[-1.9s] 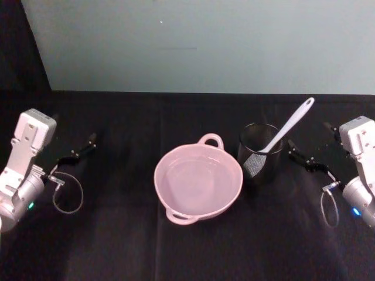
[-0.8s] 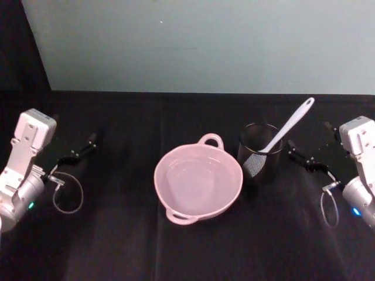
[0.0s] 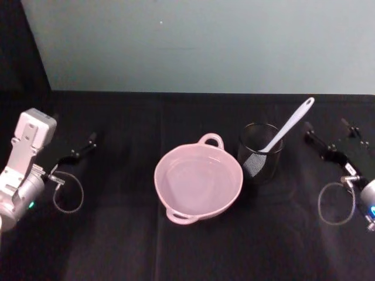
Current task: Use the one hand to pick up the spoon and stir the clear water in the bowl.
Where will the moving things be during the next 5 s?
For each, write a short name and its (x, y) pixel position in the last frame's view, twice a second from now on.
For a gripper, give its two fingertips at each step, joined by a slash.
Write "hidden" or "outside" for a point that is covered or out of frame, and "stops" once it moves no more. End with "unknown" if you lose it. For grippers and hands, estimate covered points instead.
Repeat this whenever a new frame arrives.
light grey spatula spoon: (277, 139) (277, 139) (277, 139) (277, 139) (277, 135) (272, 107) (272, 104) (270, 100) (260, 85) (228, 103) (196, 133)
robot's right gripper: (304, 127)/(338, 123) (291, 109)/(314, 117) (289, 106)/(306, 112) (294, 106)/(301, 108) (292, 99)/(296, 99) (279, 69)/(284, 67) (277, 64)/(282, 62) (277, 65)/(282, 63) (271, 44)/(276, 42) (218, 57)/(222, 54) (182, 111)/(186, 108)

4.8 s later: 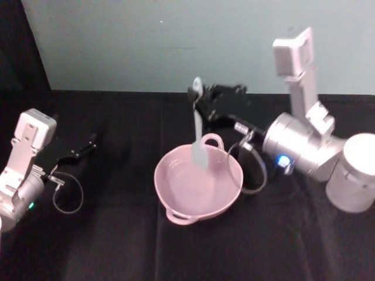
light grey spatula spoon: (199, 126) (190, 143) (198, 144) (214, 136) (206, 145) (183, 149) (196, 135) (211, 134) (210, 143) (207, 139) (203, 135)
robot's right gripper: (188, 97)/(192, 93) (182, 117)/(186, 114) (177, 109)/(181, 106) (215, 95)/(219, 92) (202, 115)/(207, 113) (170, 120)/(174, 117) (186, 100)/(190, 97) (218, 93)/(223, 91) (196, 117)/(200, 114) (169, 125)/(173, 121) (183, 107)/(187, 104)

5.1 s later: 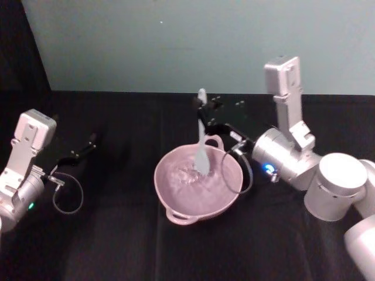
light grey spatula spoon: (202, 134) (220, 134) (202, 148) (184, 154) (193, 139) (207, 141) (202, 147) (181, 151) (184, 146) (194, 151) (204, 155)
robot's right gripper: (195, 101)/(199, 99) (222, 98)/(226, 95) (192, 124)/(196, 121) (170, 126)/(175, 122) (183, 109)/(187, 106) (211, 101)/(215, 98) (193, 119)/(197, 116) (168, 120)/(172, 117) (182, 105)/(186, 103) (222, 98)/(226, 96) (195, 125)/(200, 122)

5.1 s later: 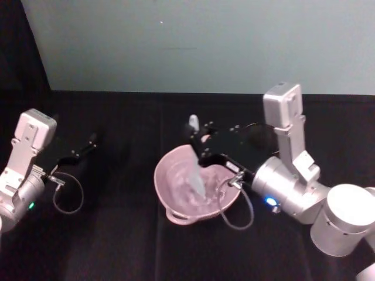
light grey spatula spoon: (195, 158) (176, 153) (203, 135) (190, 142) (178, 150) (174, 154) (183, 154) (192, 153) (186, 155) (187, 127) (215, 83)
robot's right gripper: (188, 128)/(192, 124) (166, 123)/(170, 119) (194, 103)/(199, 100) (213, 109)/(217, 106) (170, 129)/(175, 126) (162, 113)/(166, 110) (202, 94)/(207, 92) (212, 103)/(216, 100) (166, 128)/(171, 124) (173, 101)/(177, 98) (211, 38)/(217, 34)

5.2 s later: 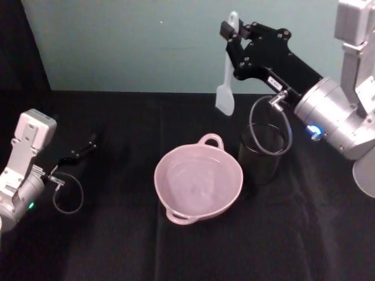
light grey spatula spoon: (228, 67) (262, 77) (270, 110) (268, 126) (270, 131) (275, 136) stops
robot's right gripper: (224, 28)/(229, 24) (258, 43)/(263, 39) (270, 72)/(275, 70) (277, 89)/(281, 89) (284, 95)/(287, 95) (291, 99)/(302, 102) (294, 120)/(318, 123) (307, 138)/(340, 125) (309, 125)/(344, 106) (302, 138)/(334, 121) (302, 137)/(334, 120)

